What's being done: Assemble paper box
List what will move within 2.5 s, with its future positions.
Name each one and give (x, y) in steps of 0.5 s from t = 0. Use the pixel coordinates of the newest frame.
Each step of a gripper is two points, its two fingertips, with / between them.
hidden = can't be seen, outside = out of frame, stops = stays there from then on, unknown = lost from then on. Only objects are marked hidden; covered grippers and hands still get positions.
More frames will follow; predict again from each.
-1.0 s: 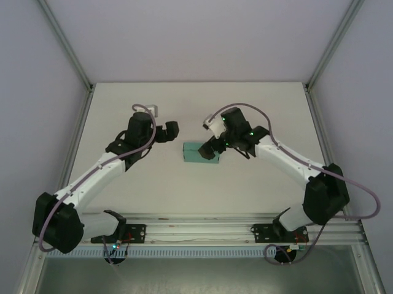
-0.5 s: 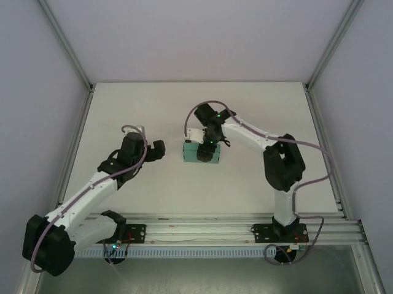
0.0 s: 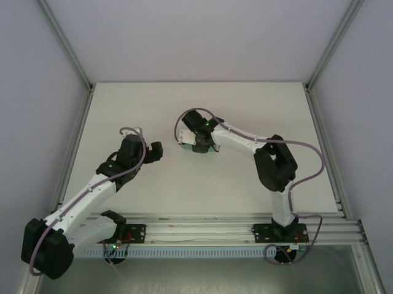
robot's left gripper: (135, 146)/(157, 144) (132, 147)/(154, 144) (132, 147)/(154, 143) (112, 140)/(133, 132) (107, 144)/(129, 138) (111, 137)/(132, 133)
robot's right gripper: (195, 148)/(194, 139) (202, 149)/(197, 134) (203, 160)/(199, 139) (240, 129)/(261, 118) (255, 140)/(276, 137) (265, 135)/(285, 136)

